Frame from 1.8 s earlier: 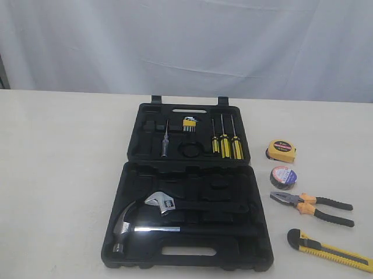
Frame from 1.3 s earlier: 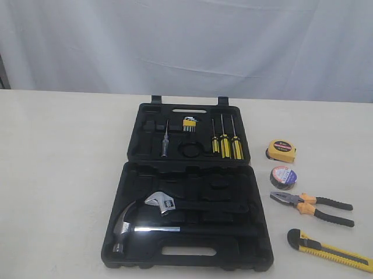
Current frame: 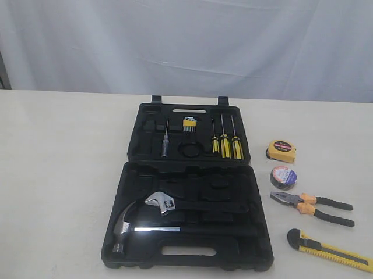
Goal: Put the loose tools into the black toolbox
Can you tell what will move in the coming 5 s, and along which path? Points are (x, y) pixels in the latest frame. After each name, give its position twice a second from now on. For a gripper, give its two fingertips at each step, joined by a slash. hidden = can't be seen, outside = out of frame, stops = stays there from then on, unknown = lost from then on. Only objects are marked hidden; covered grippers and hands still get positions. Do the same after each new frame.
yellow utility knife: (331, 251) (331, 251) (331, 251) (331, 251) (331, 251) (331, 251) (332, 253) (333, 258) (335, 263) (336, 257) (336, 256)
robot's right gripper: outside outside (347, 134)/(347, 134) (313, 153)/(313, 153) (306, 212)/(306, 212) (292, 219)/(292, 219) (295, 220)/(295, 220) (302, 233)/(302, 233) (319, 278)/(319, 278) (329, 225)/(331, 225) (307, 241)/(346, 245)

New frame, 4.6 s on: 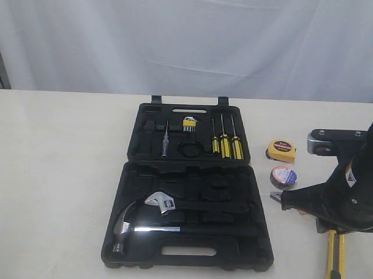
yellow utility knife: (336, 256) (336, 256) (335, 257) (333, 257) (324, 222) (263, 127) (163, 117) (139, 134) (144, 137) stops
robot's right gripper: (323, 225)/(337, 226) (313, 247)/(351, 251) (320, 249)/(354, 259) (323, 254)/(341, 259) (323, 205)/(342, 210) (244, 94)/(261, 98) (150, 107)/(165, 107) (132, 120)/(147, 119) (139, 130)/(153, 130) (136, 120)/(149, 120) (135, 130)/(148, 130)

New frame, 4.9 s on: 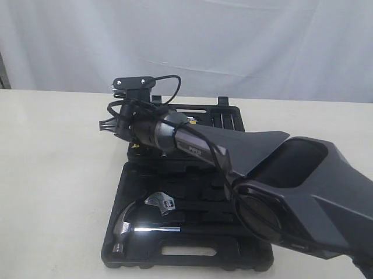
robot's right gripper: (134, 126)/(148, 125) (140, 132)/(154, 131) (138, 133)/(154, 132) (135, 127)/(159, 124) (150, 120)/(151, 120) (111, 121)/(111, 121) (121, 46)/(121, 46) (285, 11)/(285, 10) outside (321, 169)/(331, 162) (297, 206)/(308, 184)

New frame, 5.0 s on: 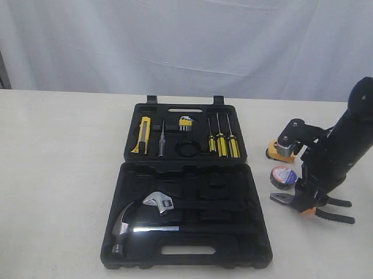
yellow utility knife: (142, 137) (142, 137) (142, 137) (141, 137) (140, 138) (140, 139) (138, 140) (136, 142) stops
orange and black pliers: (314, 206) (314, 208) (315, 187) (278, 184) (240, 181) (209, 180) (203, 186) (197, 192) stops
black toolbox: (186, 185) (186, 185) (186, 185) (185, 187) (184, 188) (182, 190) (179, 192) (176, 194) stops
robot's right gripper: (297, 206)/(308, 184) (297, 217)/(307, 197) (300, 199)/(307, 181) (221, 161)/(225, 138) (206, 183)/(209, 162) (199, 194)/(202, 172) (189, 208)/(192, 187) (186, 201)/(194, 175) (189, 170)/(189, 170) (204, 211)/(204, 210) (206, 179)/(206, 179)

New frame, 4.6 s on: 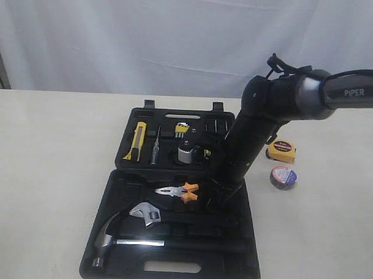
roll of electrical tape: (283, 177) (283, 177) (283, 177) (282, 178) (281, 179) (280, 179) (280, 179) (275, 165) (253, 135) (205, 143) (182, 156)
robot's right gripper: (204, 210)/(204, 210) (221, 143)/(221, 143) (285, 137)/(310, 137) (271, 178)/(297, 171) (270, 178)/(294, 173) (269, 179)/(295, 174) (268, 179)/(294, 174) (269, 184)/(293, 179) (246, 141)/(270, 135) (170, 165)/(191, 155) (167, 165)/(190, 154)

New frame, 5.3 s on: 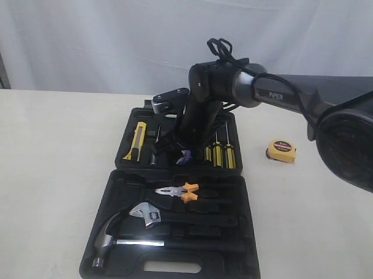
yellow tape measure: (282, 151) (282, 151) (282, 151) (282, 151) (282, 151) (282, 151) (282, 151) (282, 150) (284, 134) (228, 151) (167, 170)
robot's right gripper: (168, 165)/(190, 155) (174, 129)/(184, 125) (181, 154)/(181, 154) (177, 153)/(177, 153) (238, 84)/(238, 84) (286, 120)/(318, 119) (263, 143)/(293, 143) (265, 152)/(297, 153) (265, 140)/(292, 141) (185, 132)/(213, 125) (99, 168)/(135, 160)

